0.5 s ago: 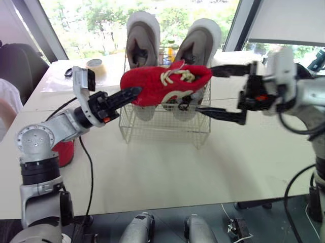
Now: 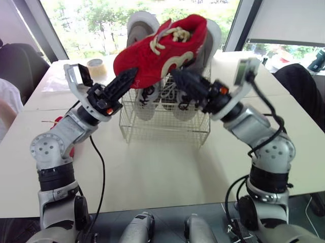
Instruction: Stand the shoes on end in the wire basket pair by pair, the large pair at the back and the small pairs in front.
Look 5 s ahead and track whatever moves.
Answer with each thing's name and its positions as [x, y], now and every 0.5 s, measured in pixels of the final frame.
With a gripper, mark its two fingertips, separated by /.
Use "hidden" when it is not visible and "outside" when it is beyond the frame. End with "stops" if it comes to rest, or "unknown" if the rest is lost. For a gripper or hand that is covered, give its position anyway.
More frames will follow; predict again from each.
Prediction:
small red shoe with cream laces: [161, 52] [165, 65] [169, 78] [181, 106] [187, 117] stops
small red shoe with cream laces: [58, 144] [58, 144] [58, 144] [58, 144] [58, 144] [58, 144] [58, 144] [59, 143] [62, 139] [80, 114] [117, 58]
left gripper: [138, 68]/[135, 68] [139, 83]/[136, 82] [140, 97]/[136, 96] [135, 106]/[130, 104] [131, 113]/[125, 110] [117, 110]/[104, 107] [84, 117]/[71, 115] [55, 135]/[51, 133] [60, 137]/[58, 131] [76, 117]/[74, 110] [110, 61]/[105, 58]
right gripper: [175, 68]/[171, 72] [181, 65]/[175, 68] [186, 61]/[180, 64] [193, 90]/[187, 100] [199, 102]/[193, 123] [213, 80]/[204, 110] [186, 77]/[187, 113] [170, 96]/[178, 131] [174, 95]/[179, 130] [177, 93]/[180, 128] [178, 92]/[181, 126]

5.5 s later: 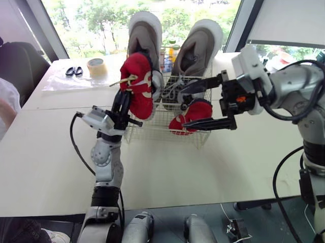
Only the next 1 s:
small red shoe with cream laces: [137, 85] [136, 110] [135, 113]
left gripper: [131, 91]/[124, 88] [131, 117]/[125, 116] [134, 130]/[113, 123]
right gripper: [180, 92]/[182, 125] [181, 92]/[184, 127] [187, 91]/[186, 124]

